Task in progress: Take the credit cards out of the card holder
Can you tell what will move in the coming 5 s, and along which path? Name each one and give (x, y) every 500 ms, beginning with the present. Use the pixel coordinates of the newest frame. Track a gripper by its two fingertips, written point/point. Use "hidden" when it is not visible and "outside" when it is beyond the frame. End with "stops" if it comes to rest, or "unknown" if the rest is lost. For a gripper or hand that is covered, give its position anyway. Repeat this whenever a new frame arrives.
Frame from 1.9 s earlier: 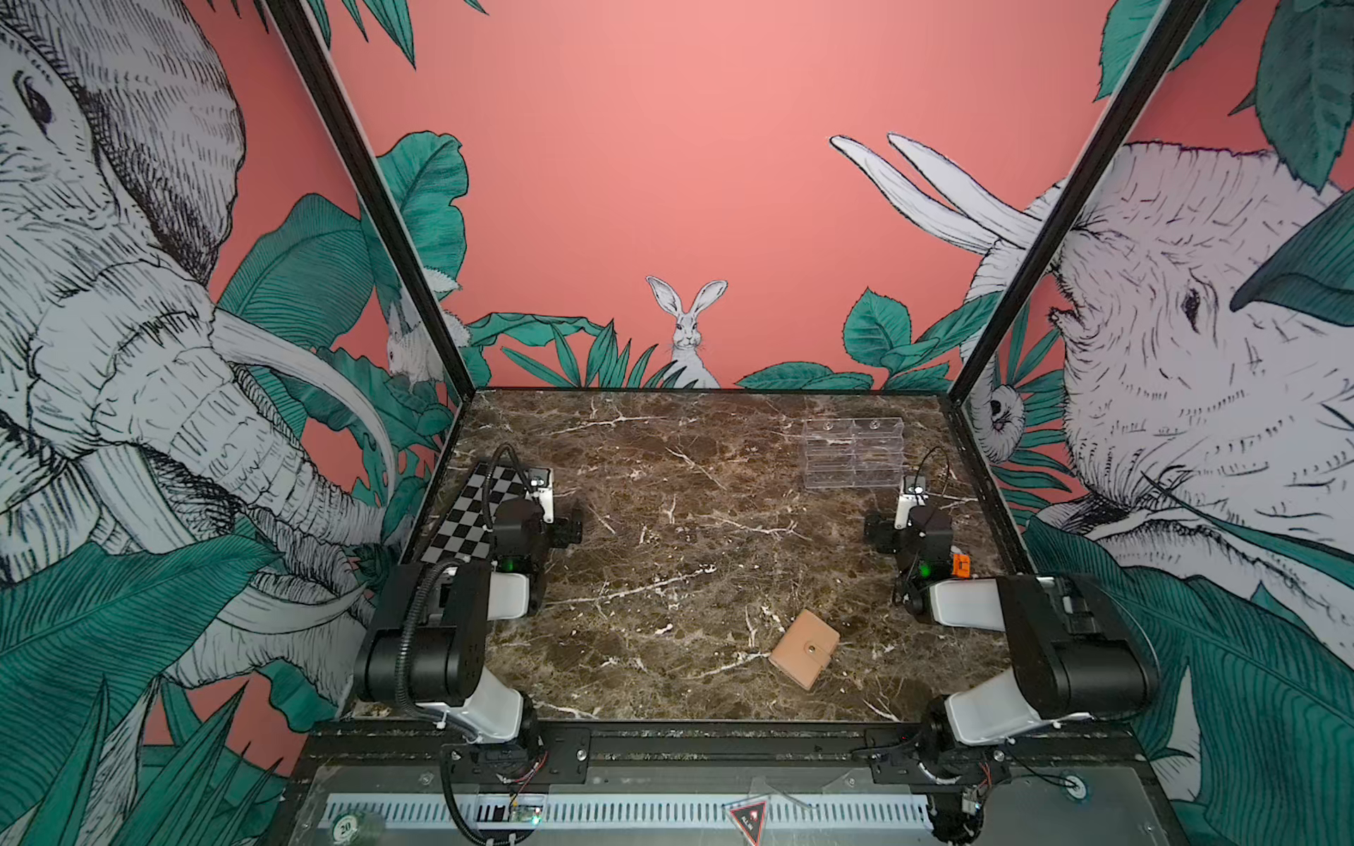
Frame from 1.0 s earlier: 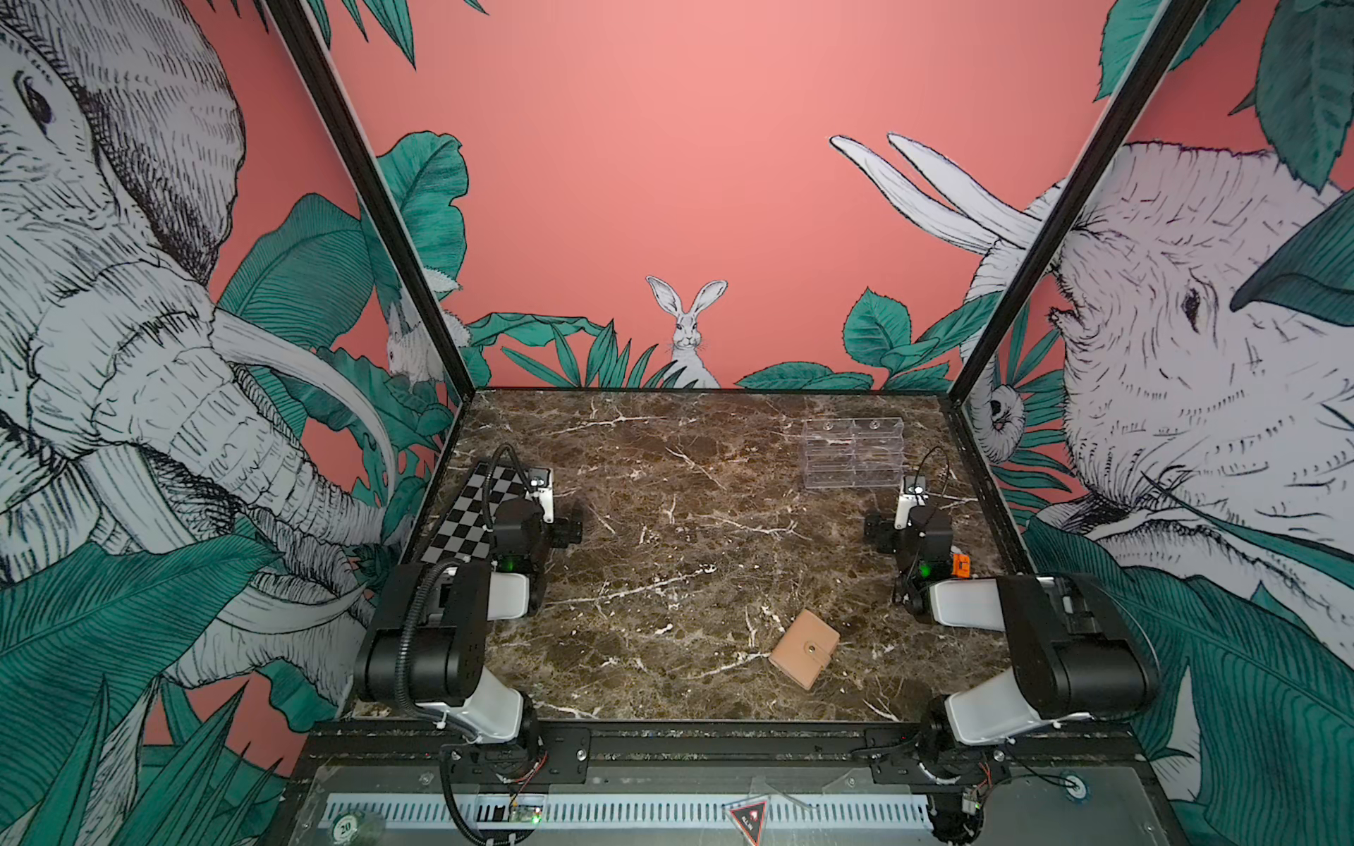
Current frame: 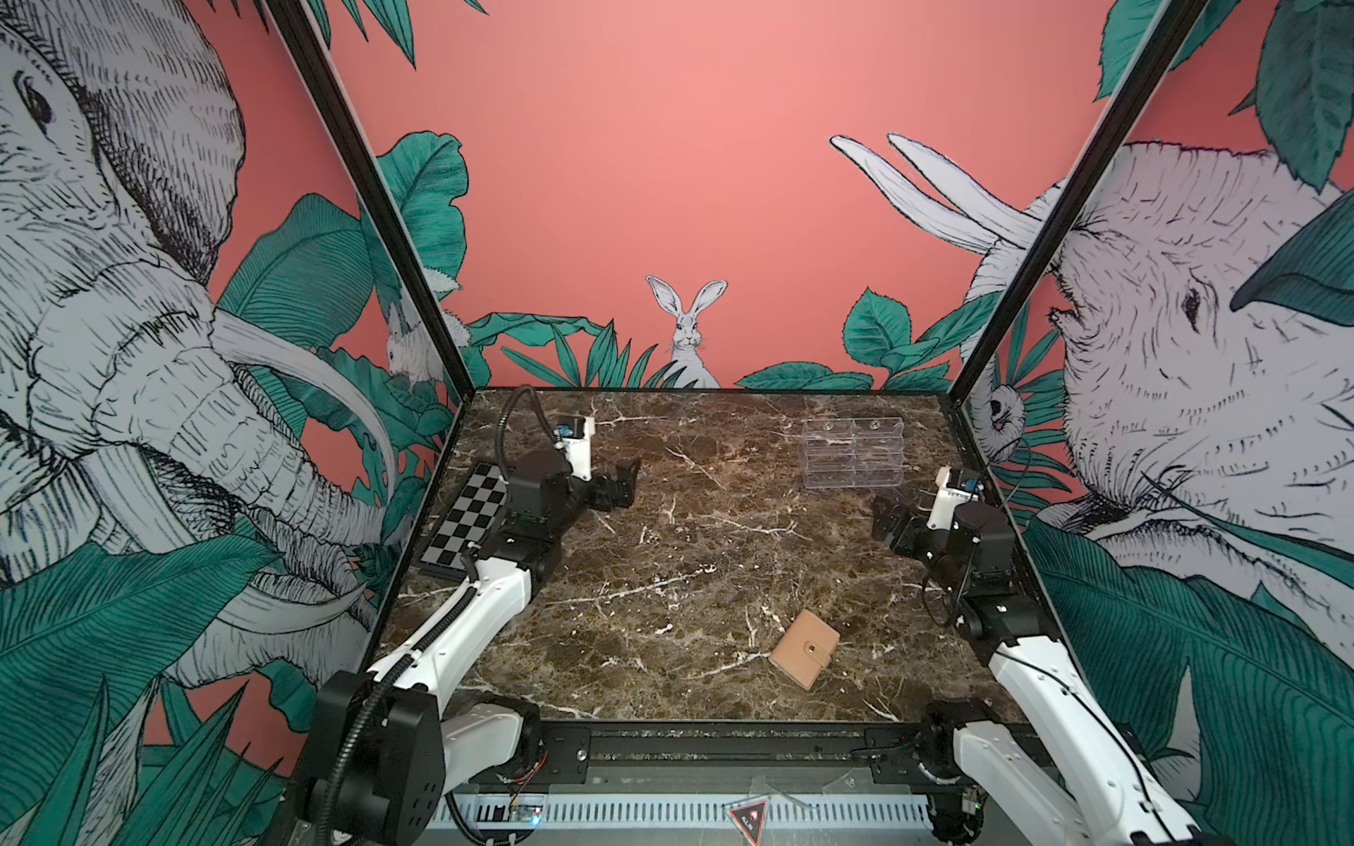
tan leather card holder: (804, 649) (804, 649) (804, 649) (804, 649) (799, 646) (794, 644) (793, 643) (793, 643) (788, 640) (774, 624) (760, 608)
robot's left gripper: (594, 456)/(642, 463) (716, 566)/(744, 560) (749, 614)/(777, 606) (756, 619)/(782, 610) (758, 619)/(781, 610) (756, 621)/(777, 612) (761, 630)/(781, 621) (768, 638)/(783, 631) (773, 641)/(781, 637) (776, 634)/(778, 633) (739, 601)/(741, 600)
robot's right gripper: (876, 501)/(926, 515) (828, 580)/(861, 598) (826, 636)/(847, 648) (819, 645)/(836, 655) (810, 638)/(825, 647) (804, 630)/(817, 639) (810, 632)/(829, 644) (809, 643)/(821, 652) (805, 640)/(815, 647) (798, 629)/(818, 641) (794, 605)/(822, 619)

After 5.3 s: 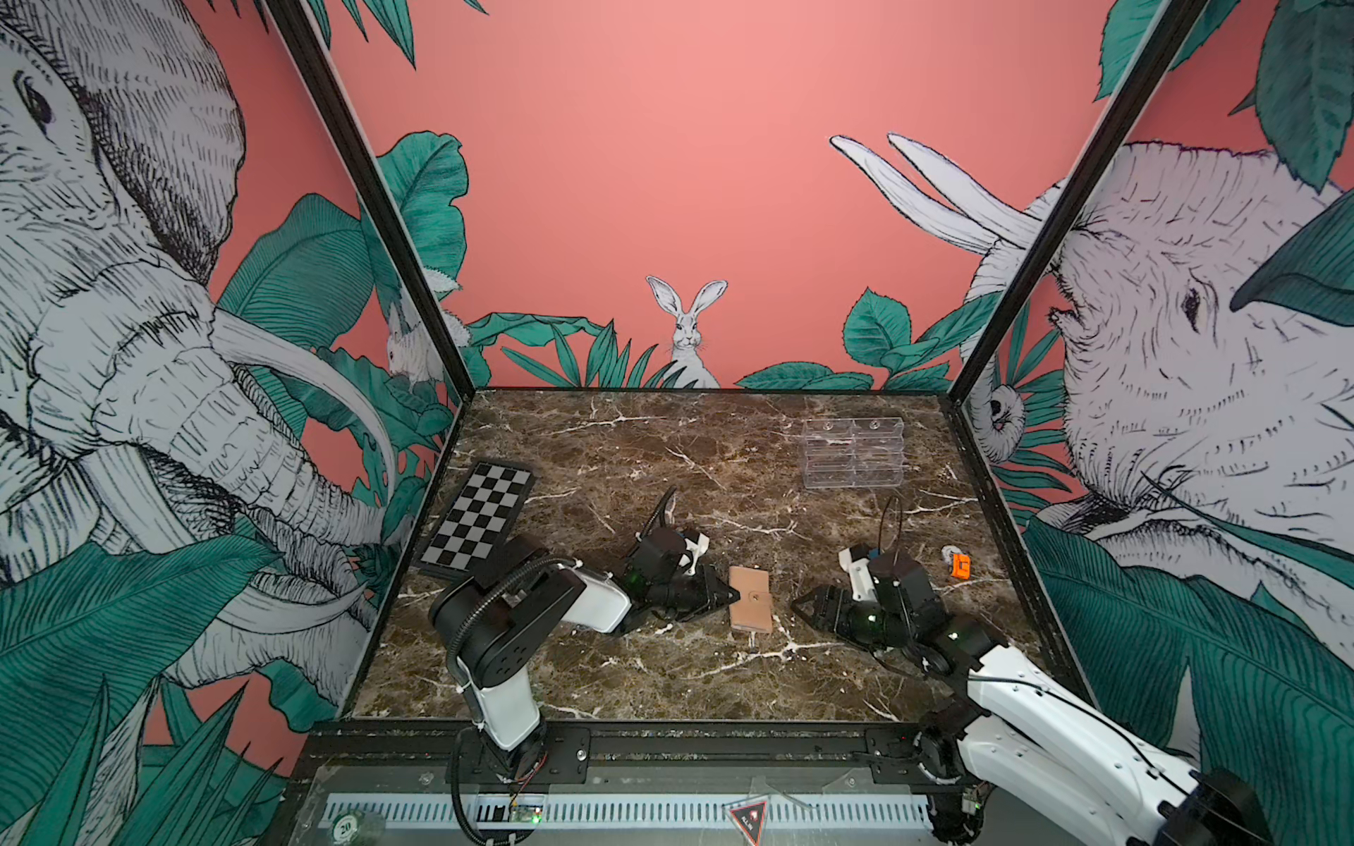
robot's left gripper: (735, 598)/(737, 596) (720, 601)/(739, 593) (720, 569)/(737, 567) (749, 612)/(750, 612) (741, 619)/(742, 619) stops
robot's right gripper: (792, 606)/(820, 620) (790, 604)/(818, 617) (786, 589)/(816, 596) (753, 575)/(777, 575) (746, 590)/(769, 588) (746, 600)/(766, 597) (743, 600)/(766, 596) (748, 599)/(764, 594) (751, 596)/(760, 594) stops

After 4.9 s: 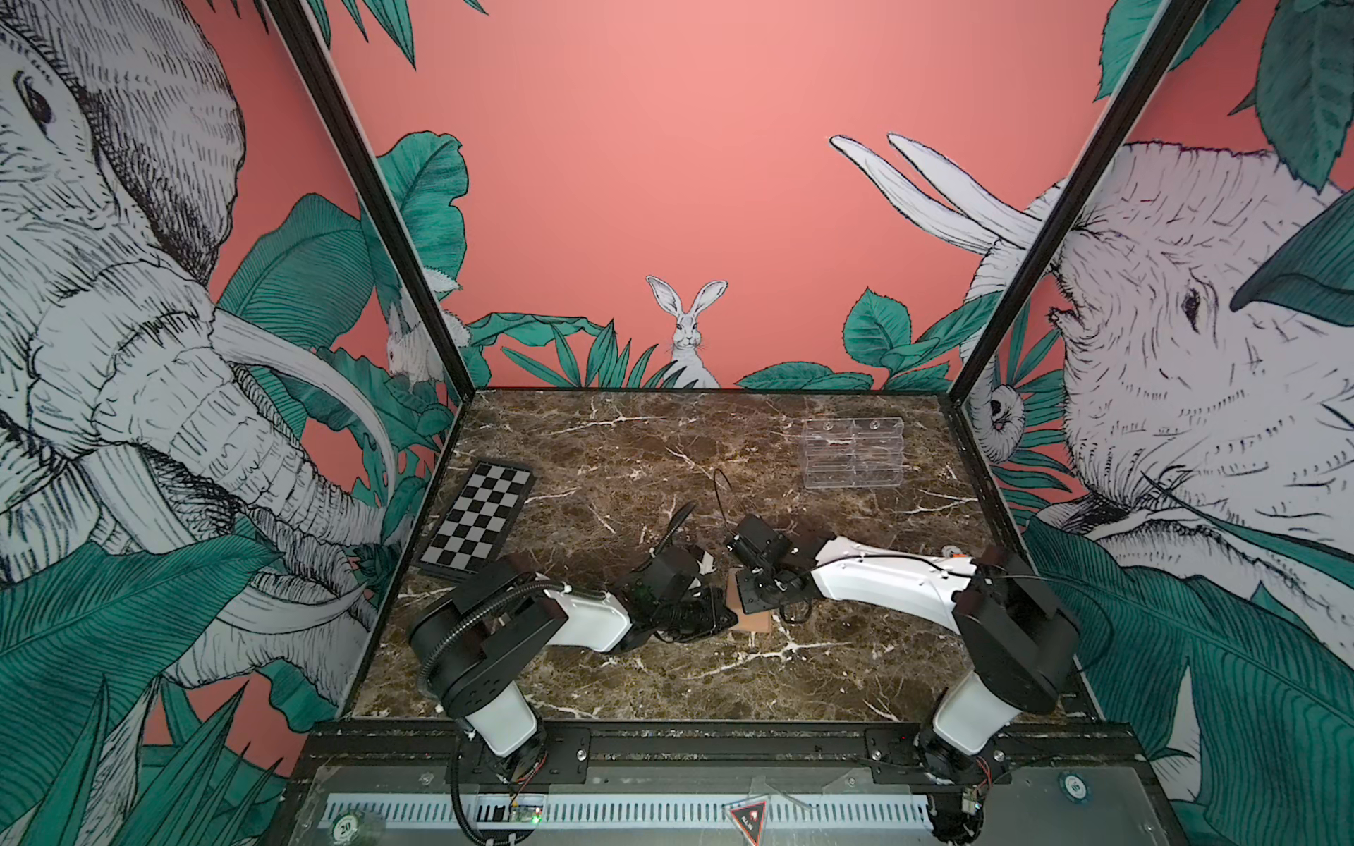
robot's left gripper: (734, 619)/(735, 619) (734, 620)/(734, 619) (734, 619)/(735, 618) (729, 604)/(749, 599) (718, 582)/(755, 592) (734, 592)/(771, 618) (740, 591)/(778, 627) (730, 592)/(770, 632) (735, 595)/(775, 634) (725, 592)/(763, 625) (732, 582)/(767, 609)
robot's right gripper: (757, 593)/(760, 592) (776, 587)/(779, 587) (794, 595)/(796, 595) (797, 597)/(802, 598) (792, 590)/(822, 595) stops

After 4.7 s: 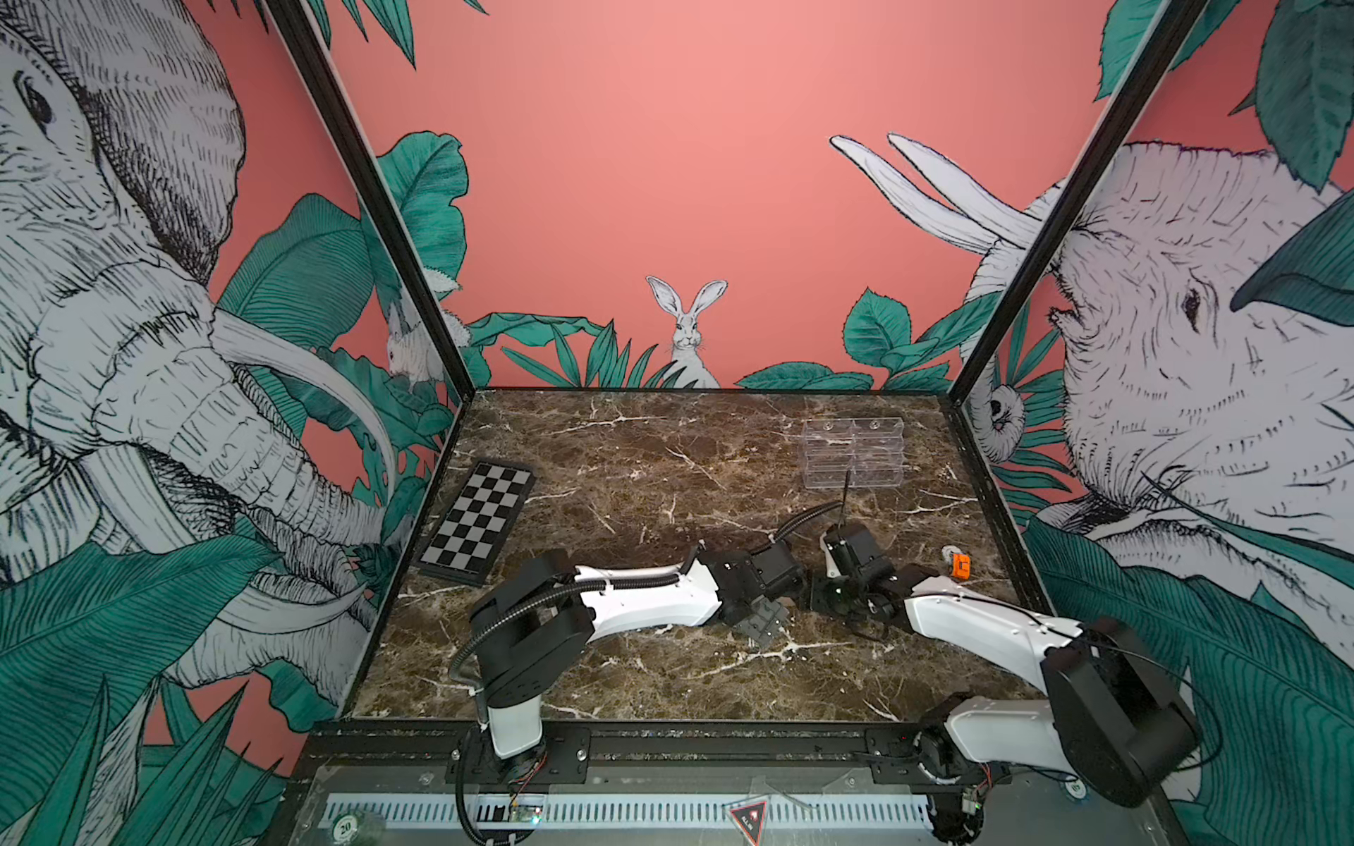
robot's left gripper: (729, 586)/(768, 617) (733, 582)/(766, 606) (730, 586)/(774, 617) (724, 595)/(768, 628) (720, 591)/(757, 617) (724, 580)/(756, 602) (725, 581)/(745, 593) (720, 586)/(724, 588) (710, 594)/(712, 594) (704, 602)/(707, 601) (692, 609)/(707, 606)
robot's right gripper: (793, 594)/(824, 600) (792, 594)/(824, 600) (792, 595)/(825, 601) (793, 596)/(827, 603) (793, 597)/(827, 603) (793, 597)/(827, 603) (792, 597)/(826, 602) (790, 593)/(825, 599) (773, 566)/(802, 574) (740, 580)/(756, 584) (711, 579)/(717, 581)

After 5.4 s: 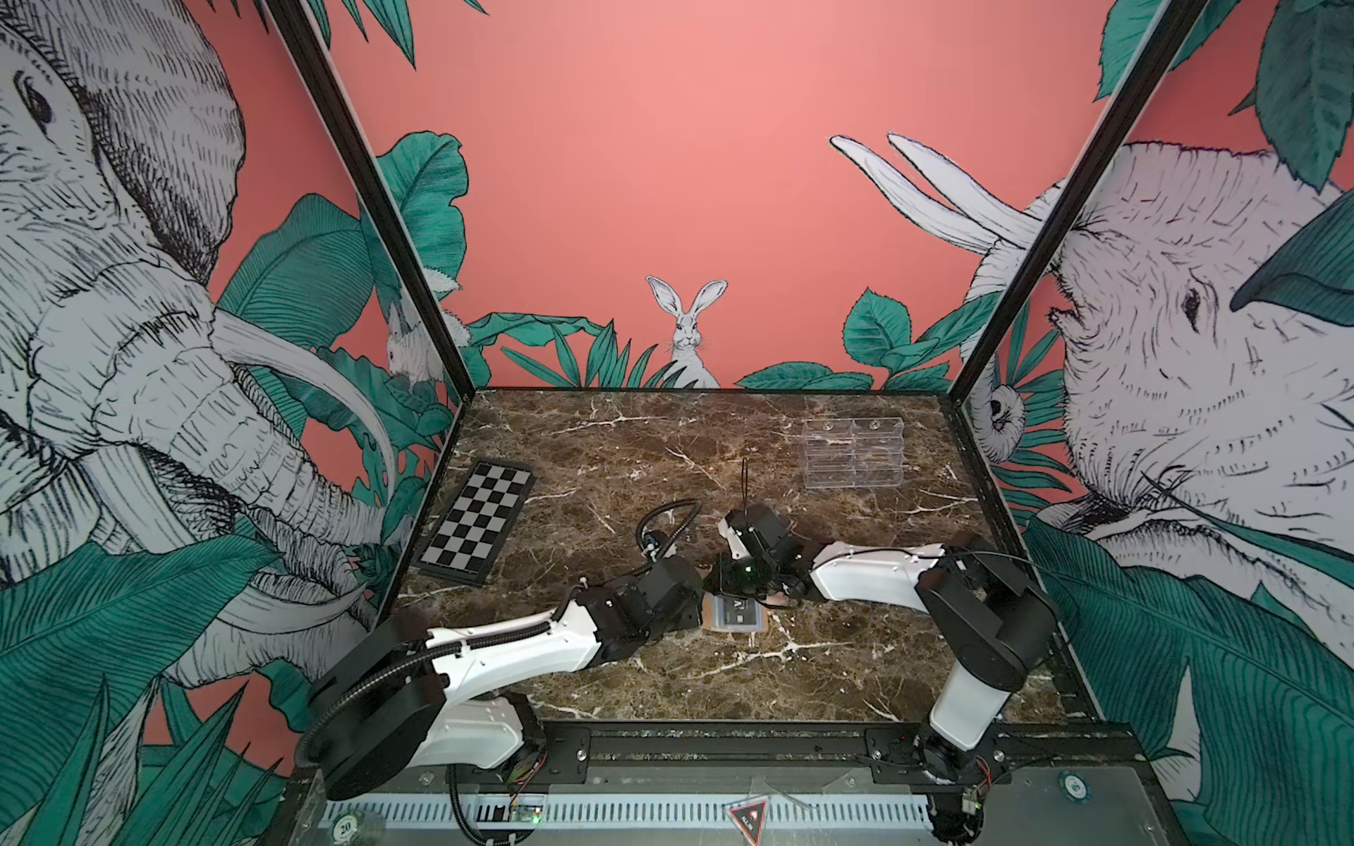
robot's right gripper: (702, 586)/(705, 587) (700, 591)/(702, 591) (700, 591)/(702, 591) (704, 580)/(714, 581) (748, 583)/(774, 590) (741, 583)/(765, 591) (739, 585)/(763, 593) (736, 587)/(761, 593) (734, 586)/(758, 592) (726, 590)/(749, 596) (720, 585)/(743, 591)

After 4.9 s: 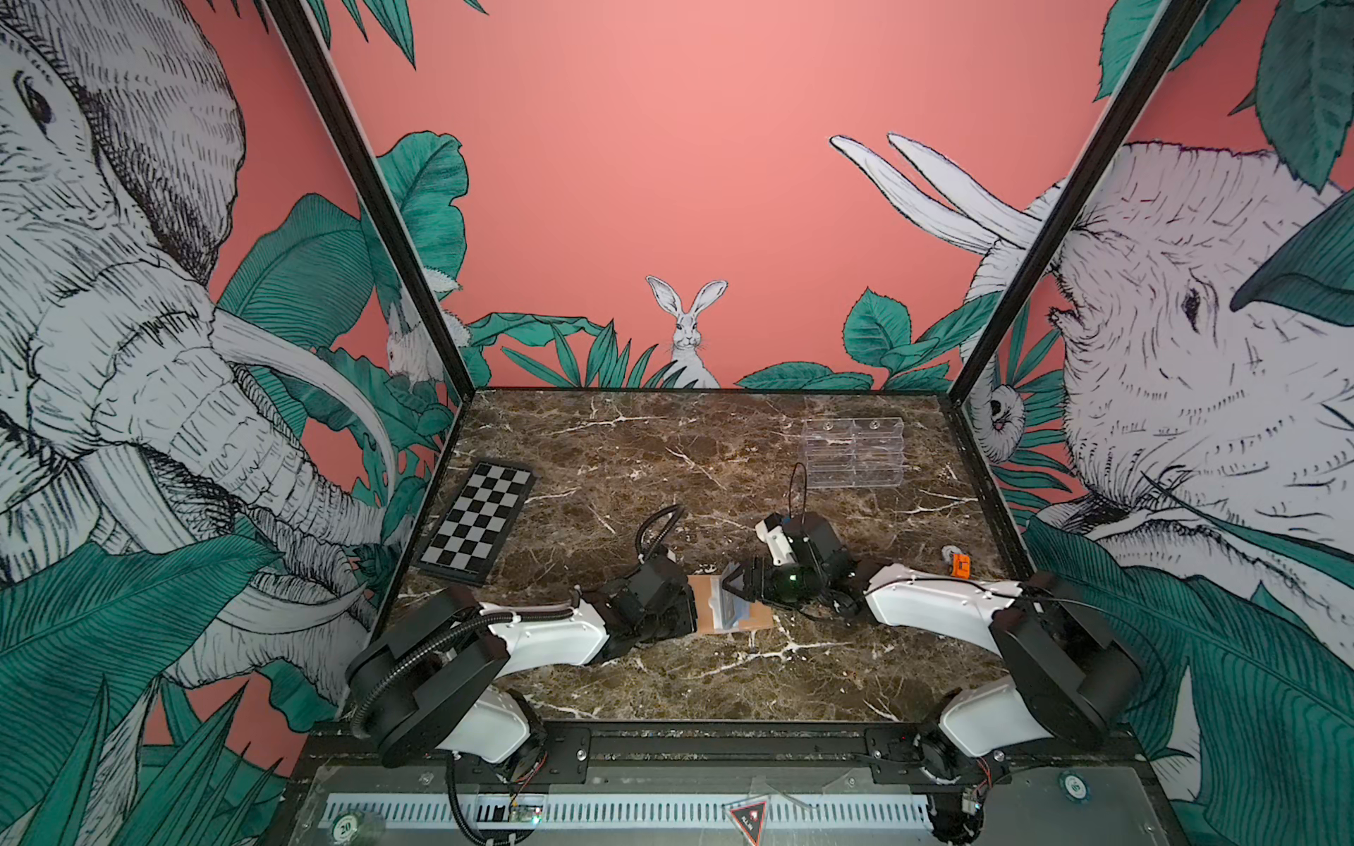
robot's left gripper: (692, 614)/(693, 614) (685, 613)/(686, 613) (672, 598)/(689, 595) (659, 612)/(684, 604) (663, 613)/(692, 602) (668, 621)/(700, 607) (671, 619)/(705, 603) (681, 613)/(714, 596) (685, 613)/(712, 598) (687, 610)/(708, 600) (690, 609)/(698, 605)
robot's right gripper: (723, 586)/(745, 592) (705, 586)/(727, 592) (698, 588)/(721, 594) (685, 591)/(710, 595) (694, 583)/(721, 584) (719, 589)/(739, 591) stops

